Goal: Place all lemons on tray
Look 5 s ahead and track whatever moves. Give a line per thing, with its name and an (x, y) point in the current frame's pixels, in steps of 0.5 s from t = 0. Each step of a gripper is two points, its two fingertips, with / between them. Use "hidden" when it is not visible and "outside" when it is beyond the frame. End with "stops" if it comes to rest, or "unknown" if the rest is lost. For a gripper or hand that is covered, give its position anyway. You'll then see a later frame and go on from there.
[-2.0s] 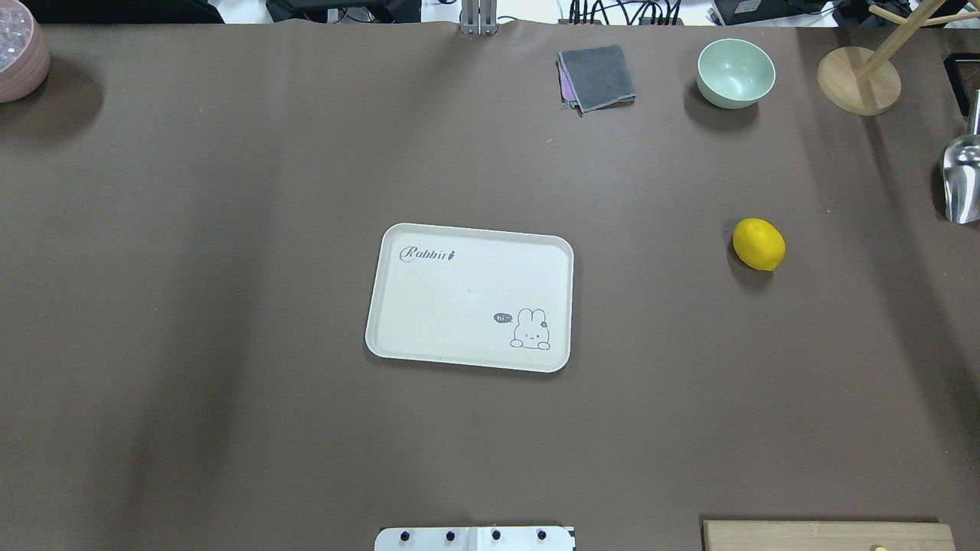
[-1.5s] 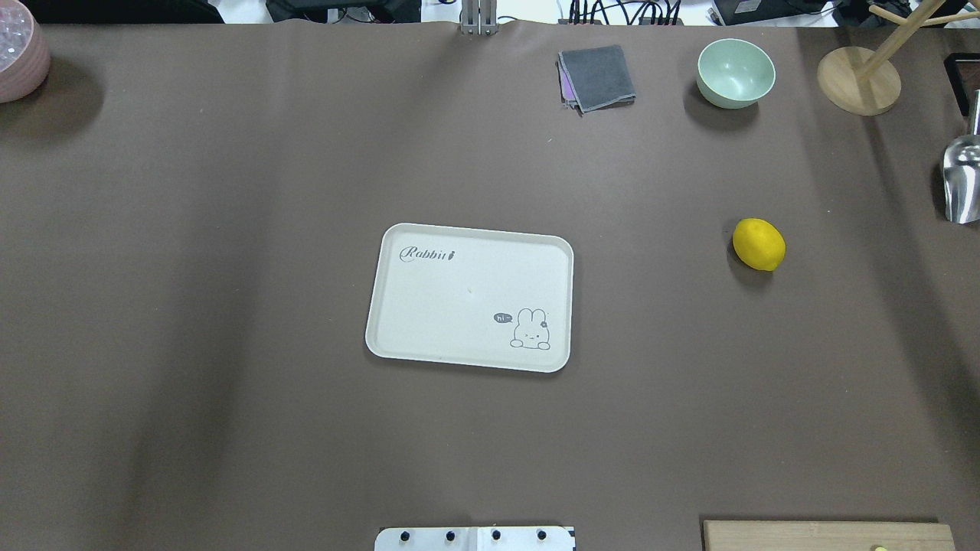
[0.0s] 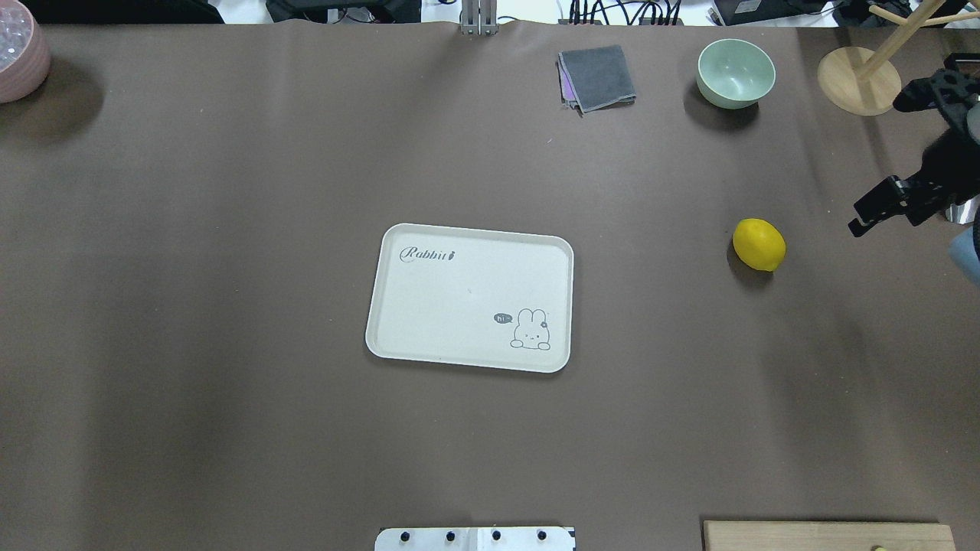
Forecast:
yellow lemon: (758, 245) (758, 245) (758, 245) (759, 245) (761, 245) (763, 245) (764, 245) (751, 244) (685, 239) (620, 235) (562, 240)
robot's left gripper: outside outside outside outside outside outside outside outside outside outside outside/(0, 167)
robot's right gripper: (855, 230)/(909, 220) (779, 221)/(826, 205) (754, 229)/(799, 212) (746, 236)/(790, 218) (741, 237)/(784, 220) (739, 240)/(779, 225) (739, 253)/(779, 240) (741, 256)/(771, 247) (711, 235)/(741, 225) (613, 221)/(646, 211) (534, 249)/(569, 238)

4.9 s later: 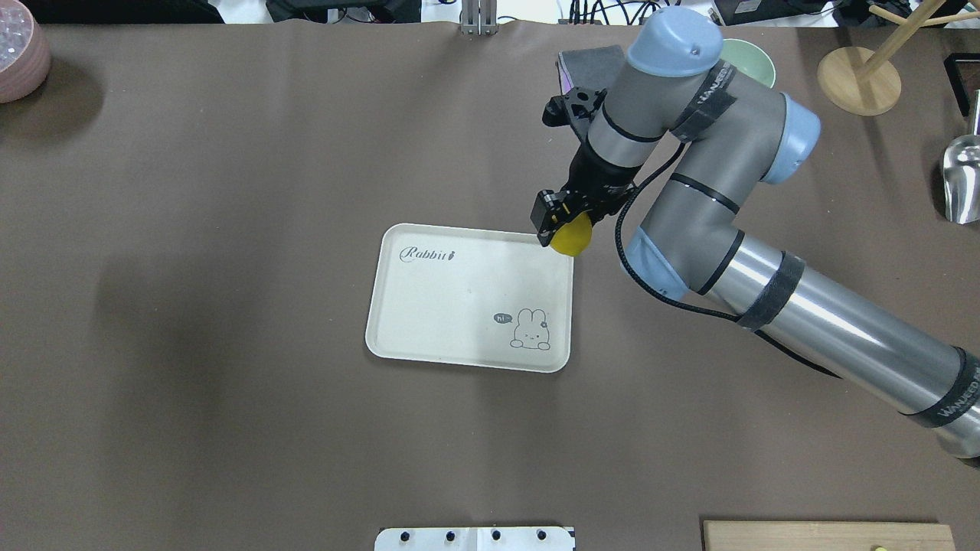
yellow lemon: (568, 231) (541, 272) (538, 278) stops
green lemon: hidden (57, 147) (161, 167) (275, 189) (374, 214) (409, 251) (433, 282) (465, 292) (497, 303) (504, 304) (505, 303)
robot's left gripper: outside (44, 158)/(78, 148) (185, 192)/(216, 184) (282, 204)/(306, 201) (376, 224)/(400, 221) (409, 263)/(434, 260) (419, 291)/(444, 289) (407, 288)/(453, 285) (354, 225)/(401, 215) (246, 164)/(298, 153) (48, 116)/(118, 122)
robot's right gripper: (548, 238)/(583, 229) (519, 282)/(553, 269) (520, 293)/(557, 277) (530, 252)/(576, 236) (598, 207)/(644, 195) (682, 213)/(720, 199) (776, 223)/(811, 205) (869, 199)/(915, 191) (953, 193)/outside outside outside

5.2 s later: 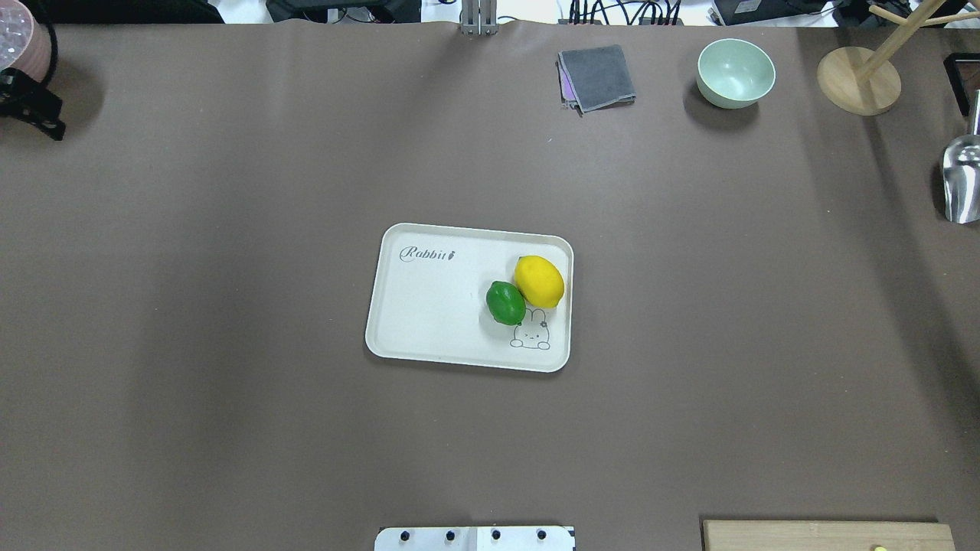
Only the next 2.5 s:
robot's left gripper: outside/(62, 133) outside outside outside stops

